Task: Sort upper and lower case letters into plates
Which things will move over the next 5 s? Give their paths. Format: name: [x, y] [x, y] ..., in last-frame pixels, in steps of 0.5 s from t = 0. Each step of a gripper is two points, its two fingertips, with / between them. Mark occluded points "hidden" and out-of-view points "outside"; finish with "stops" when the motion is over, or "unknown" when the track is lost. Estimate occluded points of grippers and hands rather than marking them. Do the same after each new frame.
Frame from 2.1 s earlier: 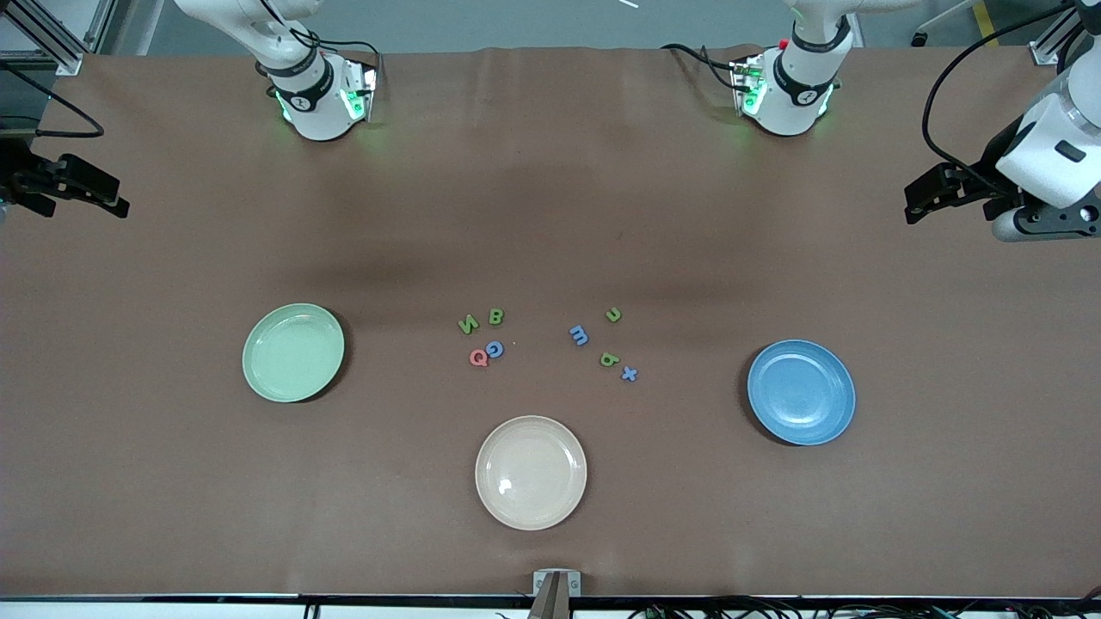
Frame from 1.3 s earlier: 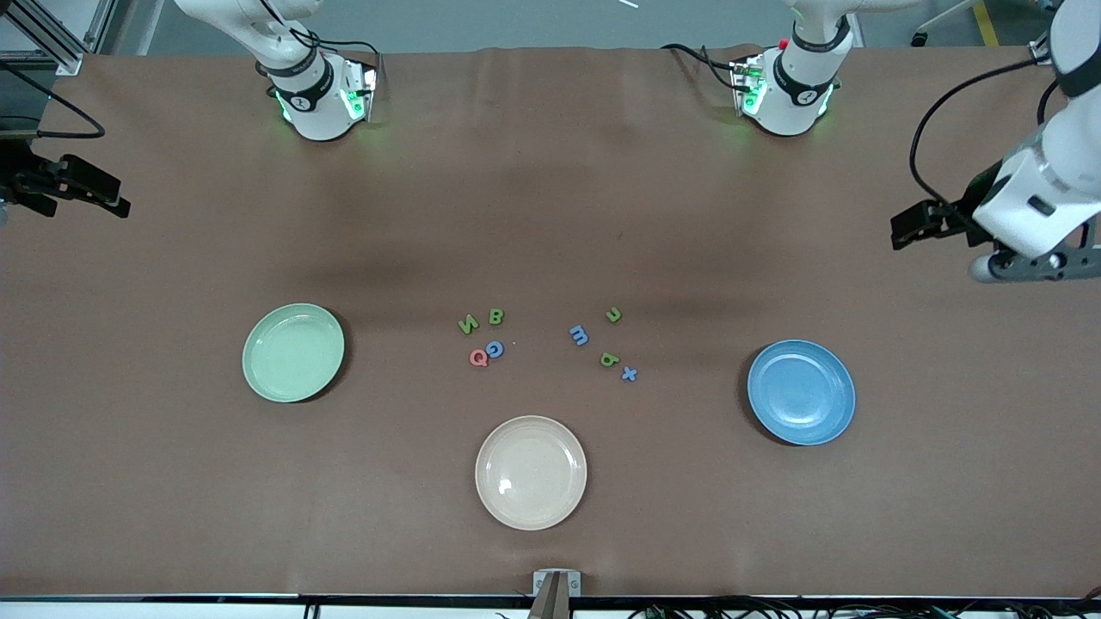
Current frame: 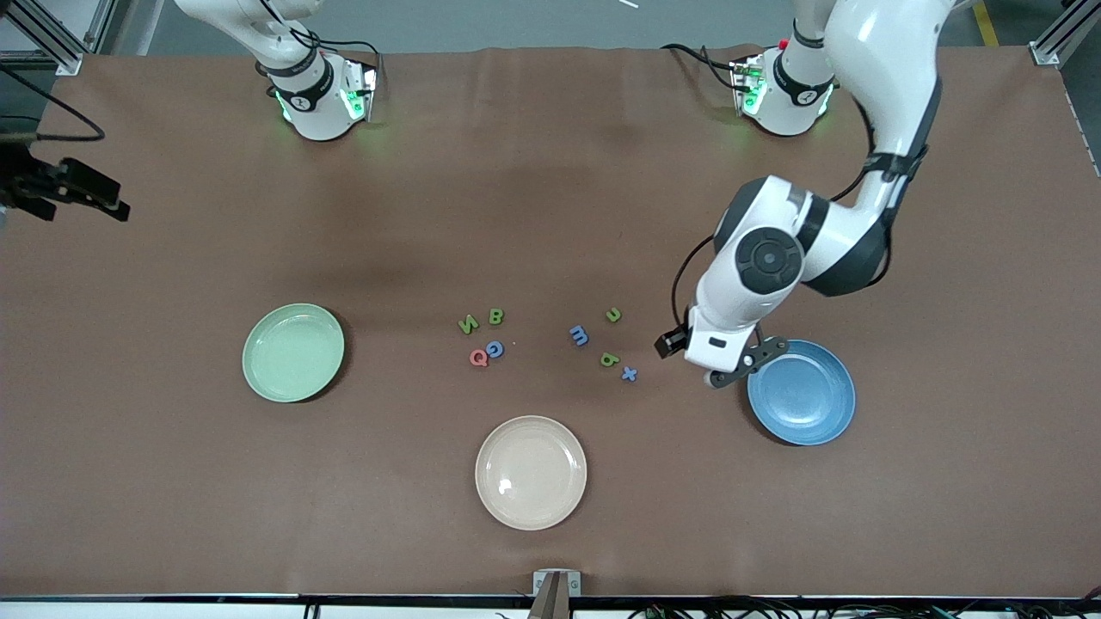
robot's left gripper: [670, 350]/[709, 328] [629, 367]/[657, 342] [623, 383]/[648, 363] [616, 383]/[641, 365] [619, 382]/[640, 365] [620, 380]/[639, 365] [625, 380]/[637, 371] [675, 387]/[689, 377] [752, 382]/[767, 376] [798, 381]/[814, 376] [796, 382]/[829, 371]
robot's right gripper: [58, 216]/[126, 216] [130, 310]/[189, 309] [256, 338]/[309, 347] [378, 359]/[422, 375] [426, 362]/[463, 376] [446, 360]/[478, 374] [463, 352]/[495, 365] [460, 352]/[492, 365] [462, 355]/[486, 364] [465, 356]/[484, 362] [455, 362]/[470, 367]

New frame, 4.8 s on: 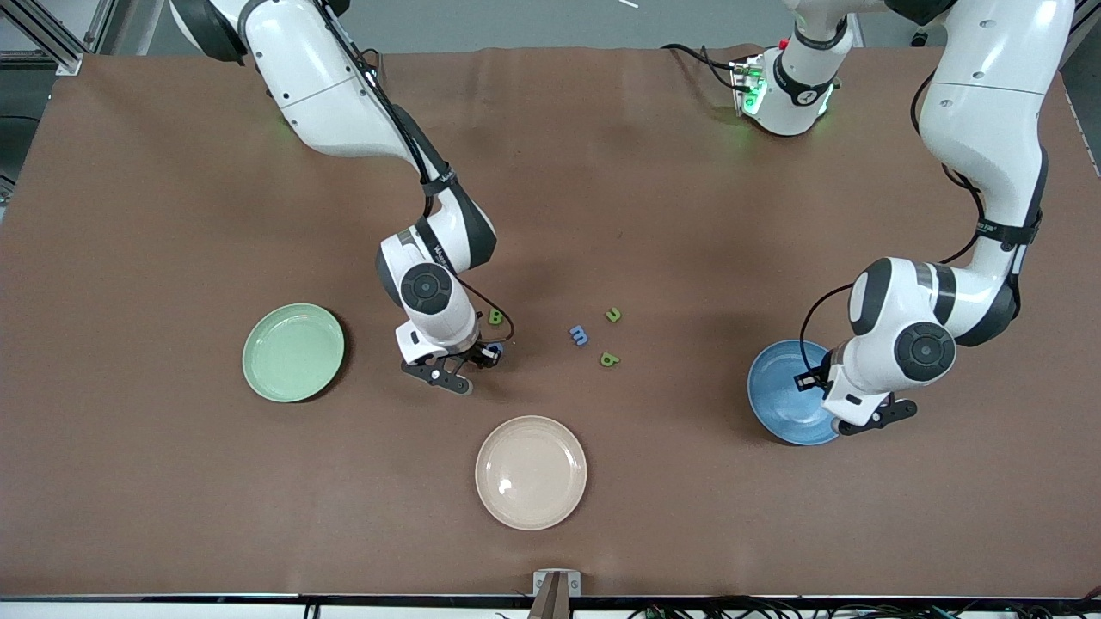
robot's left gripper: [804, 379]/[825, 372] [756, 380]/[800, 366] [643, 362]/[683, 340] [606, 365]/[638, 341] [599, 368]/[623, 347] [599, 368]/[618, 350] [605, 365]/[614, 357] [625, 378]/[635, 370] [672, 384]/[683, 376] [713, 384]/[725, 377] [762, 382]/[775, 378]
robot's right gripper: [466, 356]/[482, 362] [411, 369]/[428, 373] [311, 369]/[329, 371] [280, 367]/[297, 367] [277, 349]/[293, 349] [294, 331]/[310, 330] [285, 334]/[314, 333] [322, 345]/[366, 351] [402, 343]/[445, 355] [434, 345]/[473, 356] [444, 330]/[474, 351]

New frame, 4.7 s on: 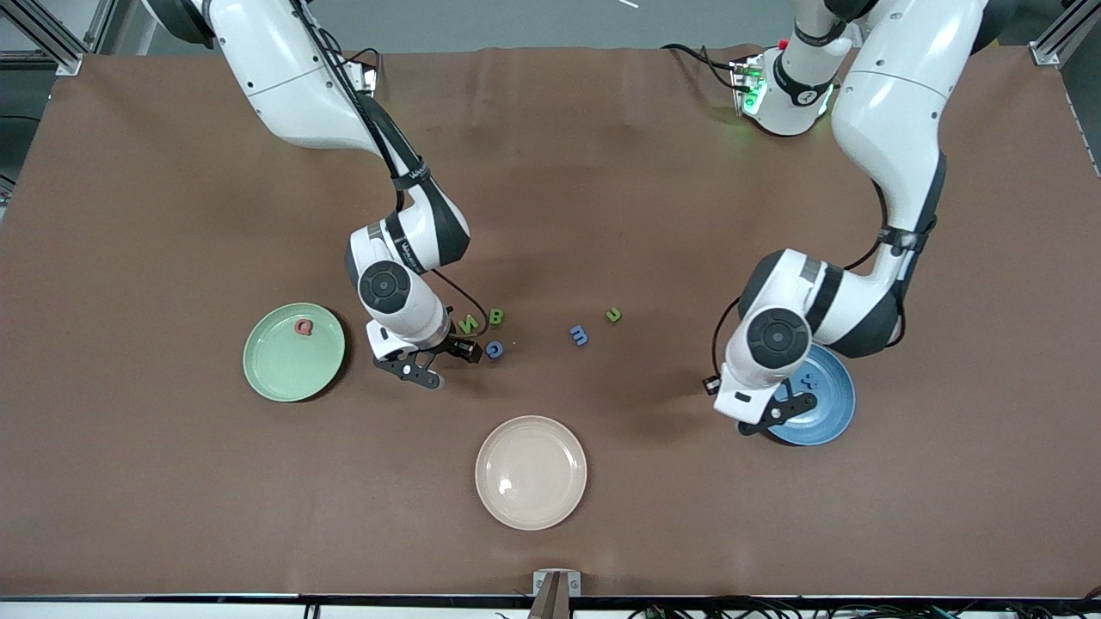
robot's left gripper: [729, 382]/[741, 376] [779, 384]/[792, 380] [781, 386]/[807, 378] [717, 375]/[763, 361] [655, 353]/[697, 335] [615, 333]/[643, 317] [602, 327]/[625, 311] [606, 320]/[625, 307] [609, 318]/[619, 311] [652, 352]/[662, 346] [723, 366]/[735, 361]
robot's right gripper: [435, 343]/[471, 356] [449, 325]/[475, 349] [456, 313]/[478, 335] [467, 308]/[486, 324] [461, 315]/[479, 330] [459, 320]/[471, 329] [368, 341]/[383, 349] [303, 350]/[319, 356] [303, 351]/[318, 356] [292, 347]/[328, 359] [338, 346]/[378, 364]

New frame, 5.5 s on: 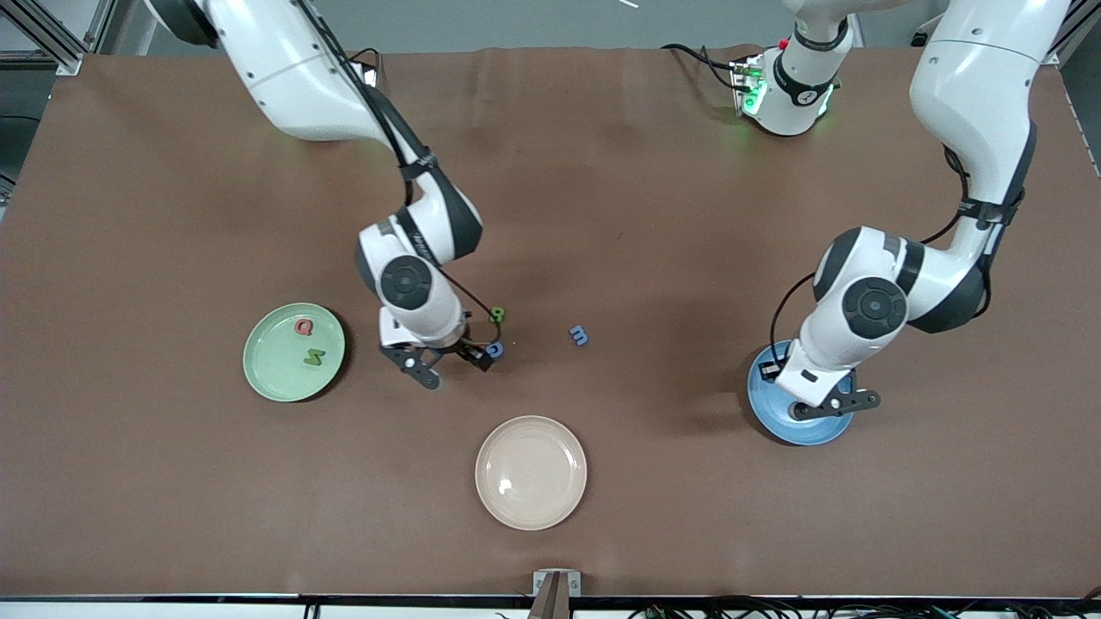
blue letter G: [494, 349] hidden hidden hidden hidden hidden hidden [282, 354] hidden [282, 354] [282, 354]
robot's left gripper: [779, 378]/[792, 376] [787, 386]/[804, 384] [757, 386]/[804, 377] [659, 356]/[702, 342] [586, 342]/[623, 320] [570, 347]/[595, 326] [566, 344]/[585, 328] [577, 348]/[587, 340] [651, 375]/[662, 368] [730, 381]/[742, 375] [773, 387]/[786, 381]
robot's right gripper: [445, 336]/[480, 361] [478, 335]/[511, 360] [481, 341]/[506, 360] [489, 342]/[508, 356] [479, 351]/[492, 360] [355, 364]/[371, 371] [271, 354]/[286, 357] [269, 351]/[284, 353] [292, 342]/[328, 348] [428, 312]/[468, 330] [464, 309]/[501, 326]

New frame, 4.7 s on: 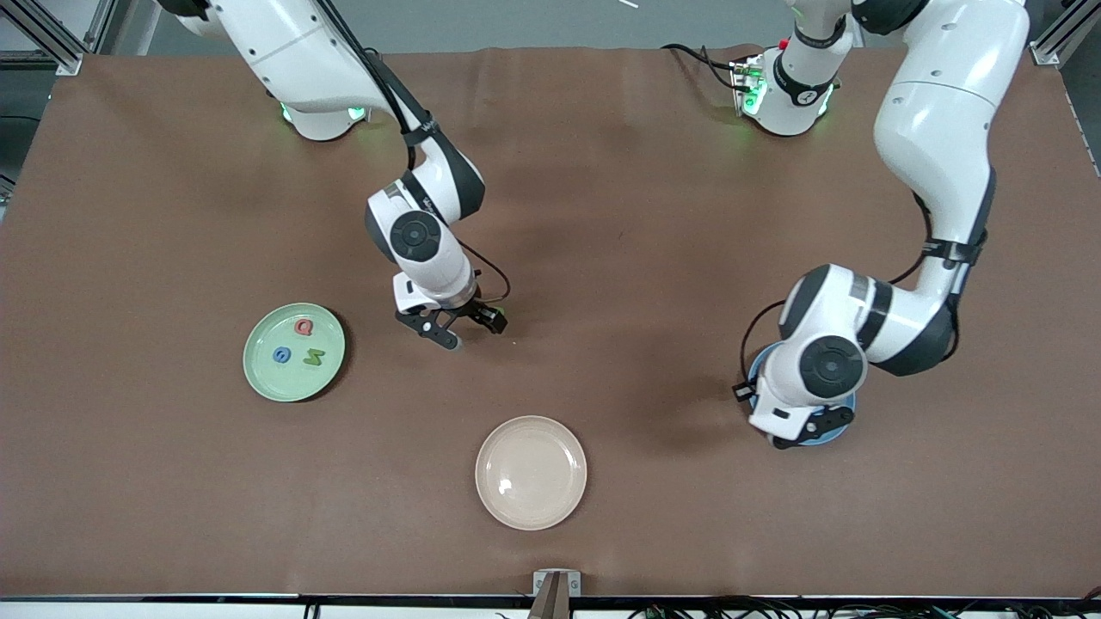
green letter B: hidden [497, 315] hidden hidden hidden hidden hidden [320, 330] stops
robot's left gripper: [755, 383]/[769, 378] [770, 387]/[788, 379] [761, 393]/[806, 373] [780, 375]/[832, 353] [835, 322]/[900, 304] [888, 264]/[962, 249] [892, 263]/[964, 251] [911, 259]/[983, 255] [927, 247]/[1000, 244] [906, 200]/[980, 198] [895, 195]/[968, 195]
robot's right gripper: [457, 307]/[494, 327] [467, 307]/[506, 321] [481, 305]/[515, 312] [491, 311]/[509, 314] [472, 329]/[485, 331] [380, 345]/[394, 347] [314, 332]/[328, 333] [305, 328]/[318, 329] [314, 327]/[328, 329] [274, 334]/[320, 338] [181, 331]/[240, 330]

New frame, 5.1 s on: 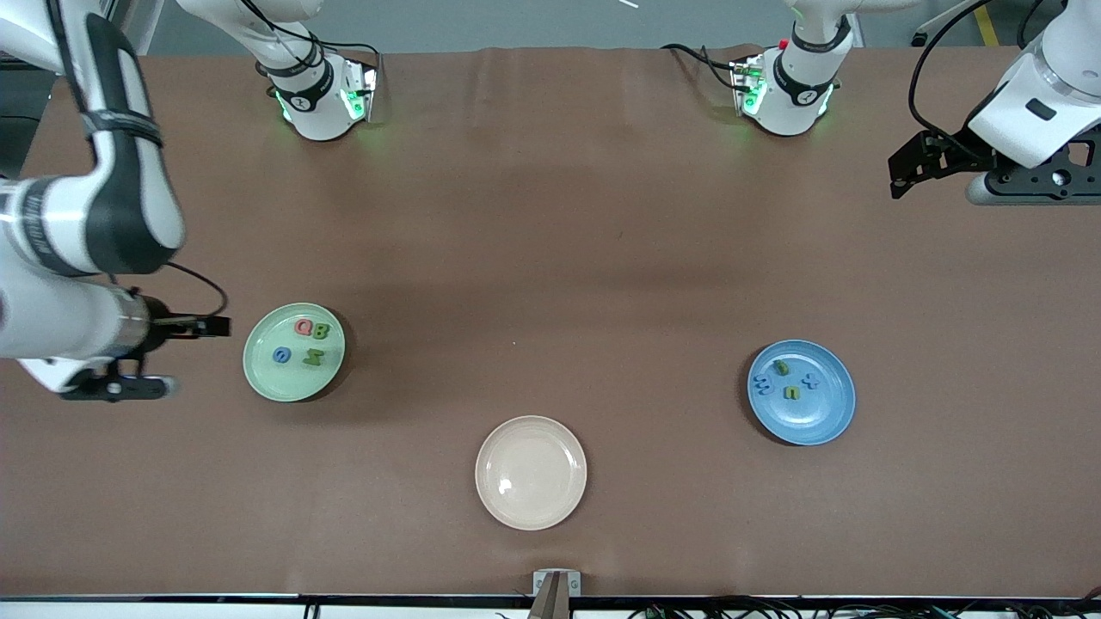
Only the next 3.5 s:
robot's right gripper: [166, 330]/[225, 329] [104, 317]/[171, 318] [92, 299]/[160, 301] [95, 289]/[161, 290] [86, 279]/[155, 277] [69, 258]/[140, 256] [69, 225]/[139, 223] [74, 224]/[142, 222]

